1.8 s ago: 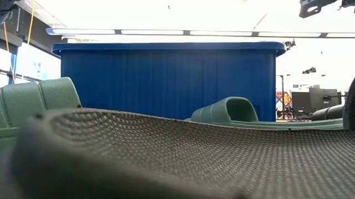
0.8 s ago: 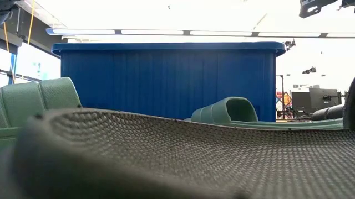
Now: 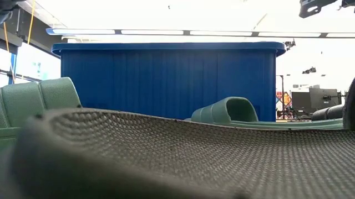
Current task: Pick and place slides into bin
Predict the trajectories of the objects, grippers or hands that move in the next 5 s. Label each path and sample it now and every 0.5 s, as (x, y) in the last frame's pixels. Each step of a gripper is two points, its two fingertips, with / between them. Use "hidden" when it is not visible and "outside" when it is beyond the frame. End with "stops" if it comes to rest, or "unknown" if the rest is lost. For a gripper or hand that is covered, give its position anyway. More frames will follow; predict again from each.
robot's left gripper: outside outside outside outside outside outside outside outside outside (103, 0)/(101, 1) (109, 3)/(100, 4)
robot's right gripper: outside outside outside outside outside outside (285, 6)/(275, 9) (282, 9)/(269, 17) (283, 14)/(269, 22) stops

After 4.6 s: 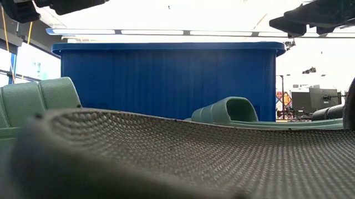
robot's left gripper: (104, 1)/(102, 1) (111, 2)/(96, 3) (103, 1)/(94, 1) outside outside (92, 32)/(71, 24) (30, 92)/(12, 87) (16, 93)/outside outside outside outside
robot's right gripper: (283, 15)/(269, 22) (283, 16)/(269, 23) (283, 16)/(269, 24) (283, 16)/(269, 24) (284, 16)/(269, 24) (284, 16)/(269, 24) (284, 19)/(270, 26) (285, 25)/(270, 30) (285, 27)/(271, 33) (285, 29)/(271, 34) (286, 32)/(271, 37)

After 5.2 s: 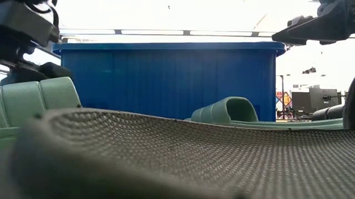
black slide sandal: hidden hidden hidden (19, 91) (52, 69) (125, 44) (116, 52) (92, 64) stops
robot's left gripper: outside outside (4, 137)/outside (7, 110)/(6, 110) (33, 7)/(33, 7) outside outside outside (123, 3)/(96, 6) (142, 38)/(122, 46) (152, 66)/(138, 77)
robot's right gripper: (286, 33)/(272, 37) (287, 37)/(272, 41) (287, 38)/(272, 42) (287, 39)/(273, 42) (287, 39)/(272, 42) (286, 36)/(273, 43) (285, 29)/(271, 37) (285, 27)/(271, 36) (289, 26)/(273, 35) (289, 27)/(273, 36) (289, 29)/(274, 38)

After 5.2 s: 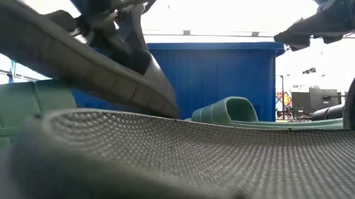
black slide sandal: (93, 65) (149, 8) (186, 18) (216, 27) hidden hidden hidden hidden hidden hidden hidden
robot's left gripper: (151, 64)/(145, 69) outside outside (212, 41)/(212, 41) (210, 80)/(211, 82) (212, 93)/(213, 96) (212, 27)/(211, 29) outside outside outside outside
robot's right gripper: (289, 29)/(274, 38) (289, 29)/(274, 38) (289, 28)/(274, 38) (289, 32)/(274, 41) (290, 36)/(274, 45) (289, 38)/(274, 48) (291, 9)/(275, 27) outside/(275, 12) (289, 39)/(273, 56) (261, 31)/(241, 34) (305, 107)/(285, 98)

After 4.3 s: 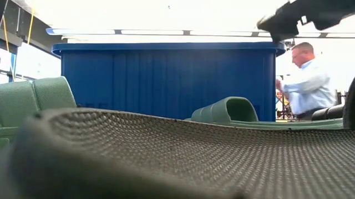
black slide sandal: (337, 116) (337, 116) (337, 116) (338, 116) (338, 116) (337, 107) hidden hidden hidden hidden hidden
robot's right gripper: (282, 6)/(258, 22) (263, 84)/(247, 78) (350, 101)/(321, 92) outside outside/(351, 115) outside outside outside (203, 45)/(203, 45) (177, 90)/(177, 90) (175, 104)/(176, 103)

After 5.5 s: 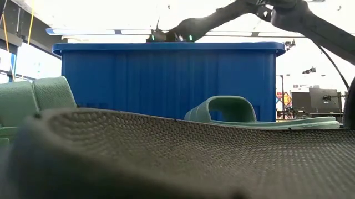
green slide sandal: (253, 117) (253, 117) (253, 117) (248, 116) (243, 116) (239, 116) (184, 15) hidden hidden hidden hidden
green slide sandal: (30, 115) (30, 115) (30, 115) (30, 115) (30, 115) (30, 115) (8, 117) stops
robot's left gripper: outside outside outside outside (58, 14)/(32, 11) (58, 4)/outside outside outside outside stops
robot's right gripper: (170, 96)/(173, 89) (183, 57)/(187, 53) (209, 39)/(211, 41) (251, 82)/(248, 76) (227, 111)/(226, 102) (213, 116)/(213, 114) (180, 18)/(180, 18) outside (153, 49)/(153, 49) (148, 84)/(148, 84) (145, 90)/(152, 91)

